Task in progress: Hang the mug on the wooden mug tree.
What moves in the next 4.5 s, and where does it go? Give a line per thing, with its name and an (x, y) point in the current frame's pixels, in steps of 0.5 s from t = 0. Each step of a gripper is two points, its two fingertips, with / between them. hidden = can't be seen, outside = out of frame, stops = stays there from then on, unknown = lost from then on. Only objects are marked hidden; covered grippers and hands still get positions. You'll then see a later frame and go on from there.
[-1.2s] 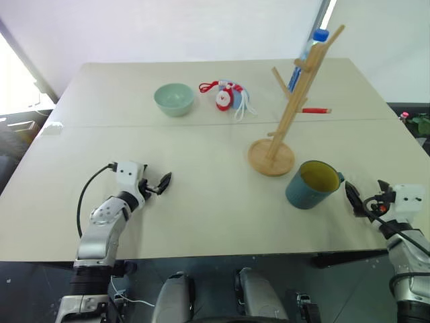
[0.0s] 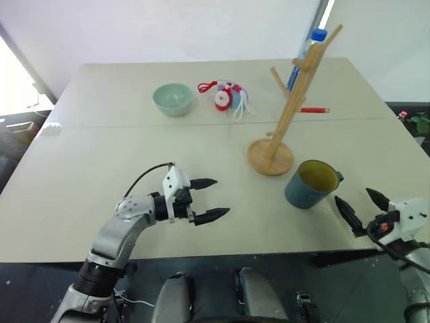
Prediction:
teal mug with yellow interior: (313, 184) (313, 184) (312, 184) (311, 185) (315, 183) (309, 165) (311, 145) (310, 131) (302, 135) (302, 138)
left gripper: (218, 181)/(230, 209) (219, 185)/(231, 214) (218, 187)/(230, 216) (216, 186)/(230, 216) (216, 186)/(230, 215) (222, 176)/(234, 206) (229, 160)/(242, 191) (235, 146)/(249, 179) (235, 144)/(250, 176) (222, 141)/(239, 169)
right gripper: (335, 195)/(366, 188) (328, 186)/(357, 177) (322, 182)/(347, 172) (319, 181)/(335, 172) (324, 174)/(329, 170) (318, 141)/(320, 137) (320, 122)/(323, 117) (318, 108)/(321, 103) (316, 113)/(324, 102) (344, 116)/(365, 96)

